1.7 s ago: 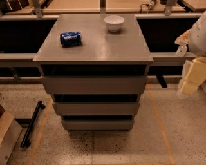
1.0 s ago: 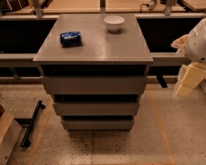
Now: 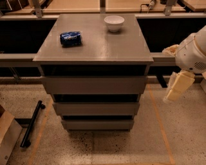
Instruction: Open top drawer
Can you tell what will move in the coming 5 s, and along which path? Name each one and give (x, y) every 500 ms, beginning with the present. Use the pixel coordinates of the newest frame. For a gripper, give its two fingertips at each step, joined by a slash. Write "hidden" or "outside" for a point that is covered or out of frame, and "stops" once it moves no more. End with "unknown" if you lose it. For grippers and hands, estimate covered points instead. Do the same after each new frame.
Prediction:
robot gripper with yellow fingers: (166, 101)/(163, 52) (149, 105)/(147, 58) (138, 106)/(136, 62) (132, 106)/(130, 65) (126, 106)/(125, 68) (123, 106)/(124, 71) (122, 103)/(124, 72) (121, 99)/(124, 72) (120, 95)/(123, 72) (120, 89)/(122, 77) (120, 89)/(122, 80)

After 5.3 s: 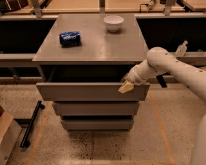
gray top drawer: (93, 84) (93, 85) (93, 85) (93, 89) (93, 89) (93, 89) (93, 90) (93, 92) (93, 94) (93, 96) (93, 97)
robot gripper with yellow fingers: (120, 91)/(121, 82) (120, 92)/(121, 82) (119, 92)/(121, 82) (121, 107)/(127, 80) (123, 108)/(128, 81) (127, 111)/(131, 84) (133, 119)/(138, 89) (136, 123)/(142, 94) (138, 125)/(143, 96) (138, 126)/(143, 98) (137, 122)/(141, 101)

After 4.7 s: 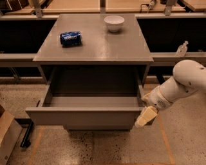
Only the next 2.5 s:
gray top drawer: (93, 97) (92, 97) (92, 100) (92, 104) stops
robot gripper with yellow fingers: (137, 125)/(142, 99) (137, 121)/(141, 102) (138, 120)/(141, 108) (140, 121)/(141, 116) (143, 124)/(143, 121) (142, 129)/(144, 114)

